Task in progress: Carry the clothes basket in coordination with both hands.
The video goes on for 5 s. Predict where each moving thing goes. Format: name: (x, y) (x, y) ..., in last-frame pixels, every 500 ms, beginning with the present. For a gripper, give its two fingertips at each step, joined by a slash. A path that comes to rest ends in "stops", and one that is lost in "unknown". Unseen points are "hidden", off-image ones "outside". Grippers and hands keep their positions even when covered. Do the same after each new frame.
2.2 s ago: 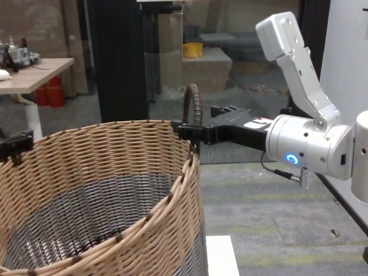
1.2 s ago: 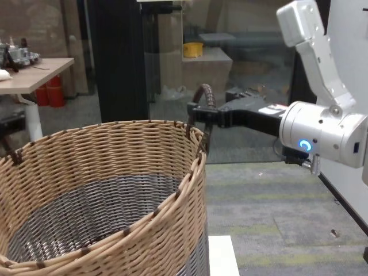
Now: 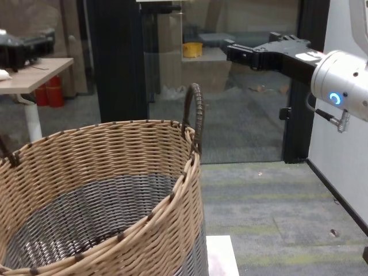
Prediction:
wicker clothes basket: (101, 204) (101, 204) (101, 204) (97, 204) (93, 204) (75, 206) (34, 209) hidden hidden hidden hidden
robot's left gripper: outside/(49, 16) outside outside outside/(52, 0) stops
robot's right gripper: (223, 44)/(263, 39) (231, 35)/(272, 29) (237, 22)/(280, 16) (241, 16)/(285, 9) stops

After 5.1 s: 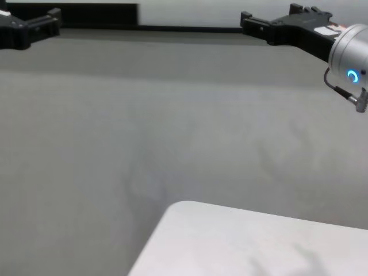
robot's left gripper: outside outside outside outside outside outside outside outside (2, 3)/(53, 16) (9, 65)/(58, 75) (18, 116)/(63, 120)
robot's right gripper: (241, 16)/(282, 10) (247, 15)/(276, 10) (256, 14)/(269, 12) (263, 14)/(266, 13) (264, 14)/(265, 13) (264, 14)/(265, 13) (264, 14)/(265, 13) (264, 14)/(265, 13) (262, 20)/(263, 19) (244, 67)/(245, 66) (231, 106)/(232, 106)

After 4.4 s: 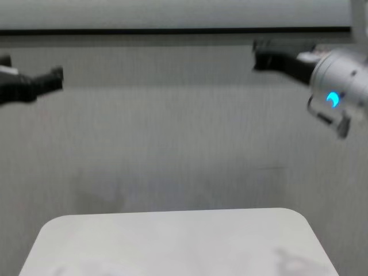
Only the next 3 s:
robot's left gripper: (7, 50)/(56, 61) (17, 110)/(63, 115) (18, 122)/(63, 125) (17, 117)/(62, 120) stops
robot's right gripper: (248, 55)/(249, 55) (231, 102)/(233, 102) (229, 107)/(233, 107) (222, 104)/(237, 103) (215, 103)/(243, 102) (210, 103)/(248, 101) (209, 103)/(249, 101)

